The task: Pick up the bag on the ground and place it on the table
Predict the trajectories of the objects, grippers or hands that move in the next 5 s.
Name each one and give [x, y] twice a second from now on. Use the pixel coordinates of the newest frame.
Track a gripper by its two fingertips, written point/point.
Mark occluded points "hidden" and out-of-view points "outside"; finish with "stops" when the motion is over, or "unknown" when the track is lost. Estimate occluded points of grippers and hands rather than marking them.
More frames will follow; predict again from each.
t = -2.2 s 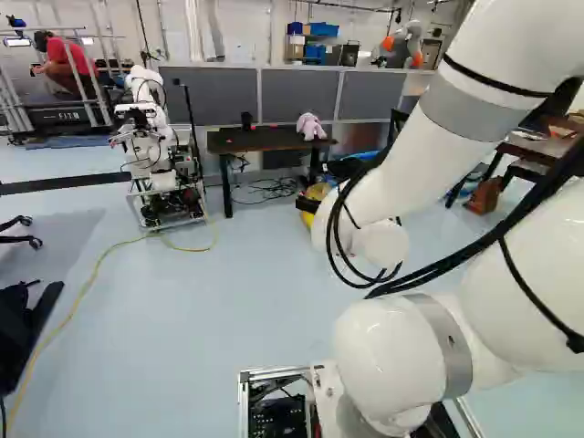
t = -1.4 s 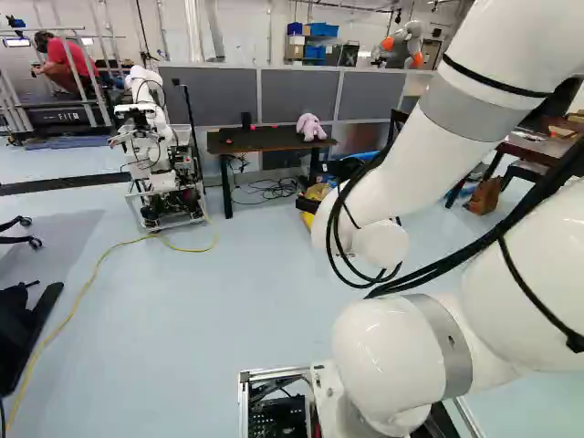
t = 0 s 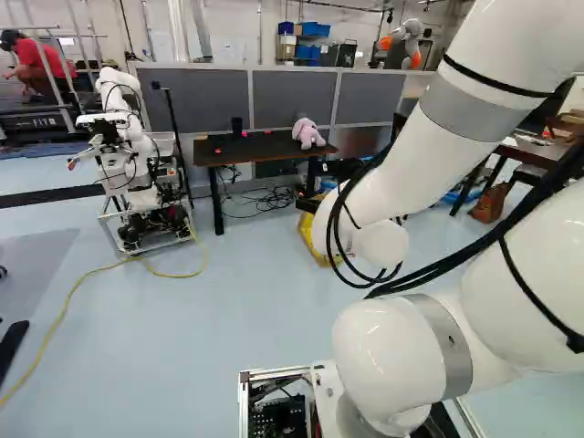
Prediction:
burlap tote bag with lemon print: [318, 232] [309, 242] [308, 253] [307, 268] [306, 283] stops
black gripper with orange fingertips: [327, 245]/[367, 246] [327, 245]/[367, 246] [327, 245]/[367, 246] [327, 245]/[367, 246] [327, 245]/[367, 246] [324, 233]/[363, 234] [322, 218]/[359, 218] [319, 212]/[353, 211] [315, 207]/[348, 206] [312, 210]/[343, 207] [307, 219]/[337, 215]

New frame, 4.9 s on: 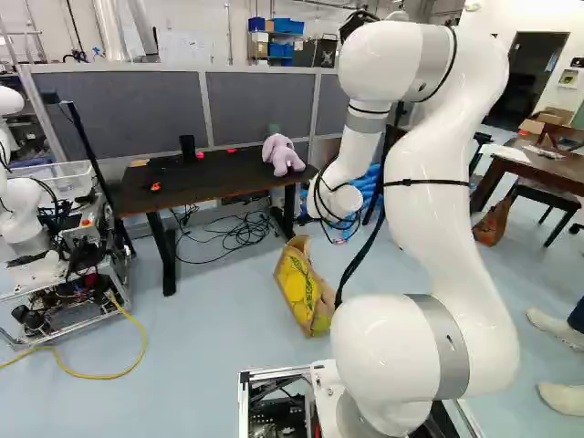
black gripper with orange fingertips: [308, 216]/[339, 213] [300, 232]/[330, 226] [300, 238]/[328, 232] [300, 245]/[327, 238] [299, 251]/[325, 245] [300, 258]/[324, 252] [300, 264]/[324, 257] [301, 268]/[324, 261] [302, 271]/[324, 265] [300, 273]/[322, 267] [298, 275]/[321, 268]

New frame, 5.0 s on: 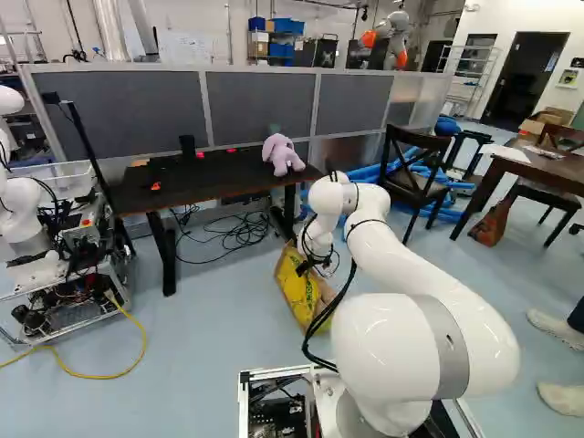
black gripper with orange fingertips: [298, 275]/[321, 268] [298, 275]/[321, 268] [298, 275]/[321, 268] [301, 275]/[319, 269] [304, 275]/[317, 271] [309, 275]/[314, 272] [310, 275]/[313, 273] [310, 276]/[313, 274] [310, 278]/[312, 276] stops

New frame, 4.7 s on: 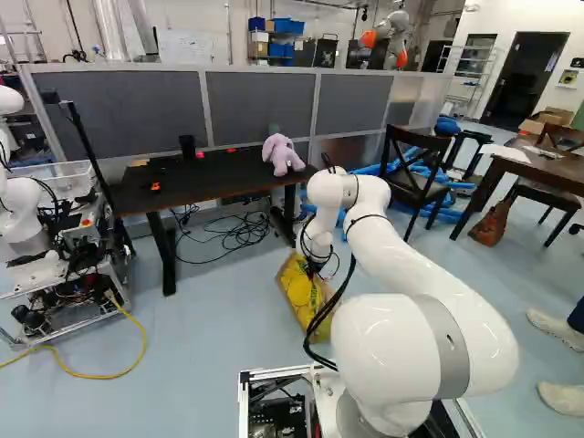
burlap tote bag with lemon print: [308, 295] [305, 294] [303, 293] [303, 294] [306, 299] [308, 299] [309, 297] [311, 295] [313, 292] [315, 286] [317, 280]
black gripper with orange fingertips: [309, 280]/[312, 278] [306, 279]/[309, 278] [302, 279]/[305, 277] [301, 280]/[304, 278] [303, 284]/[306, 282] [305, 284]/[308, 282] [307, 283]/[310, 282] [309, 282]/[312, 280] [311, 276]/[314, 275] [312, 270]/[315, 268] [314, 264]/[316, 262]

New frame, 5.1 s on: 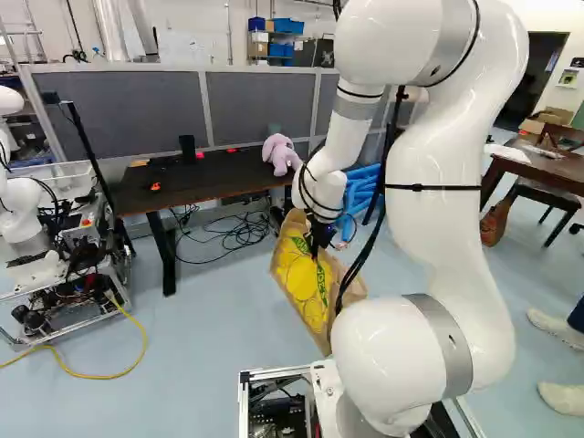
burlap tote bag with lemon print: [318, 279] [318, 273] [320, 266] [323, 261] [325, 255] [328, 248] [331, 241] [335, 234] [339, 226] [342, 220] [346, 212]
black gripper with orange fingertips: [314, 263]/[317, 261] [316, 256]/[318, 255] [317, 250]/[319, 248] [318, 244]/[321, 242] [320, 238]/[323, 236] [322, 231]/[324, 229] [324, 224]/[326, 222] [326, 216]/[328, 214] [328, 207]/[330, 205] [329, 198]/[332, 196] [331, 189]/[334, 187]

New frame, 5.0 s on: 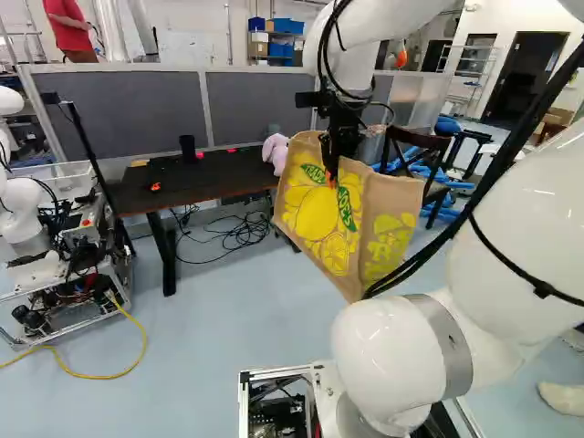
burlap tote bag with lemon print: [346, 212] [349, 203] [353, 196] stops
black gripper with orange fingertips: [331, 189]/[334, 187] [333, 179]/[336, 177] [335, 171]/[338, 169] stops

